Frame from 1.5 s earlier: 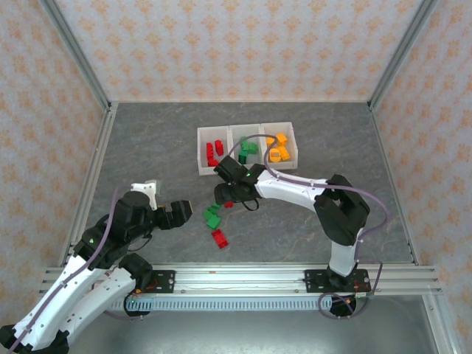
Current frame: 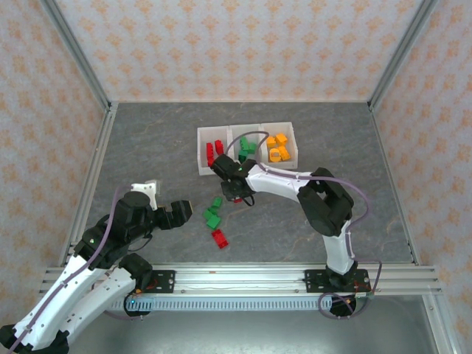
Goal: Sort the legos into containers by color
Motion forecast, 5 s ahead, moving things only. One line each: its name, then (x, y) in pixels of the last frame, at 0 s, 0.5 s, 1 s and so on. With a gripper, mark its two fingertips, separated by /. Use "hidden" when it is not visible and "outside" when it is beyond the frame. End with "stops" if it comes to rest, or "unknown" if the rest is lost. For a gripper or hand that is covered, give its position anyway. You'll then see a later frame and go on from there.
short red lego brick: (236, 198) hidden hidden hidden (220, 158) hidden hidden (222, 159) stops
robot's left gripper: (165, 208)/(189, 205) (168, 206)/(191, 203) (167, 207)/(190, 204) (166, 207)/(190, 205) (166, 207)/(190, 205) (167, 208)/(190, 205) (164, 208)/(188, 204) (159, 211)/(183, 207) stops
robot's right gripper: (233, 193)/(239, 191) (213, 145)/(220, 143) (210, 150)/(216, 147) (215, 153)/(221, 150) (210, 152)/(227, 144) (202, 146)/(224, 139) (213, 166)/(237, 163) (221, 209)/(238, 197) (221, 213)/(229, 193) (221, 212)/(224, 192) (217, 210)/(219, 194)

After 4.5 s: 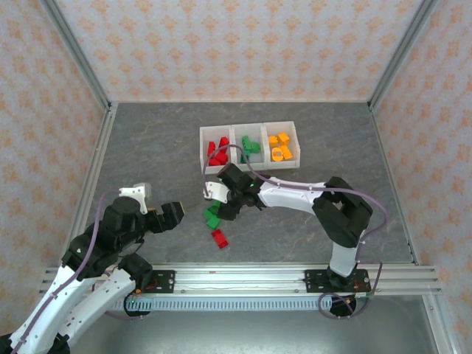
robot's right gripper: (220, 212)/(224, 192) (217, 210)/(219, 195) (215, 204)/(216, 195) (213, 199)/(215, 193) (221, 160)/(225, 154) (245, 120)/(250, 117) (243, 134)/(248, 131) (241, 140)/(246, 137) (238, 142)/(245, 137) (237, 137)/(249, 128) (233, 129)/(257, 120)

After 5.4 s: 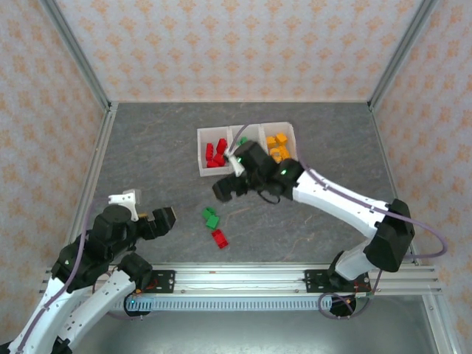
robot's left gripper: (147, 215)/(172, 211) (141, 224)/(165, 217) (140, 223)/(164, 217) (140, 223)/(165, 217) (145, 219)/(169, 214) (146, 218)/(170, 213) (147, 216)/(172, 210) (151, 211)/(176, 206) (153, 209)/(178, 205) (156, 208)/(182, 204) (158, 206)/(183, 204)
robot's right gripper: (218, 188)/(241, 174) (210, 232)/(232, 216) (201, 230)/(223, 215) (202, 229)/(219, 216) (207, 229)/(221, 218) (210, 226)/(219, 219) (214, 213)/(222, 206) (236, 152)/(246, 149) (243, 142)/(253, 140) (244, 147)/(254, 145) (248, 154)/(260, 152)

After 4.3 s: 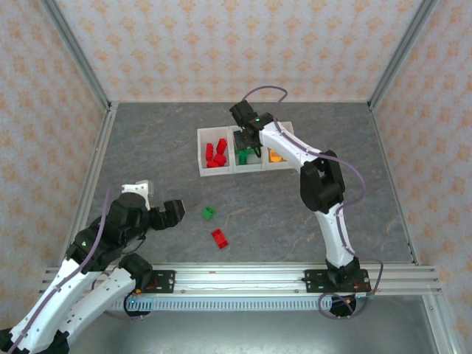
long red lego brick: (220, 238) (220, 238) (220, 238) (220, 238) (220, 238) hidden hidden (220, 238) (221, 234) (225, 218) hidden
robot's right gripper: (242, 144)/(252, 141) (248, 151)/(258, 149) (247, 156)/(262, 153) (242, 153)/(264, 148) (227, 168)/(253, 163) (209, 229)/(236, 222) (207, 242)/(227, 233) (211, 237)/(225, 229) (215, 235)/(222, 231) (219, 192)/(225, 189) (210, 146)/(215, 143)

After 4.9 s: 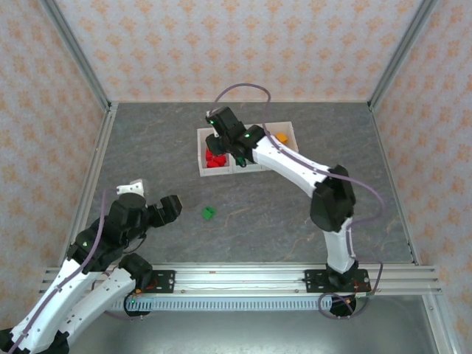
robot's left gripper: (151, 207)/(177, 199) (149, 207)/(174, 199) (150, 207)/(175, 199) (169, 214)/(193, 206) (189, 215)/(213, 211) (194, 213)/(217, 215) (197, 213)/(217, 218) (208, 210)/(222, 215) (208, 212)/(217, 215) (217, 192)/(225, 193) (249, 145)/(256, 146)
robot's right gripper: (212, 143)/(218, 141) (211, 149)/(216, 146) (201, 134)/(225, 127) (223, 125)/(251, 118) (277, 173)/(305, 167) (296, 175)/(325, 174) (294, 174)/(323, 175) (295, 172)/(324, 175) (295, 172)/(324, 174) (301, 167)/(330, 172) (302, 167)/(331, 173)

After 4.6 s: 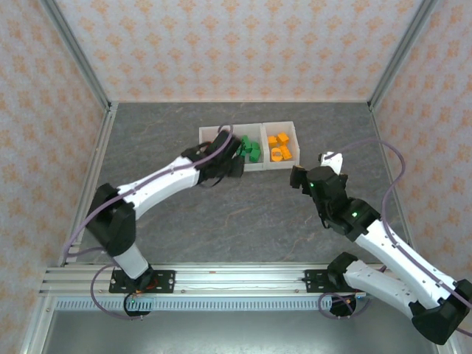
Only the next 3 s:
robot's left gripper: (231, 166)/(238, 167) (247, 147)/(254, 148) (239, 140)/(255, 141) (213, 126)/(241, 125) (146, 173)/(173, 164) (132, 178)/(160, 167) (124, 178)/(151, 167)
robot's right gripper: (300, 168)/(330, 172) (303, 167)/(332, 174) (298, 170)/(327, 176) (293, 169)/(322, 172) (311, 165)/(341, 168) (327, 170)/(352, 179) (325, 160)/(350, 168)

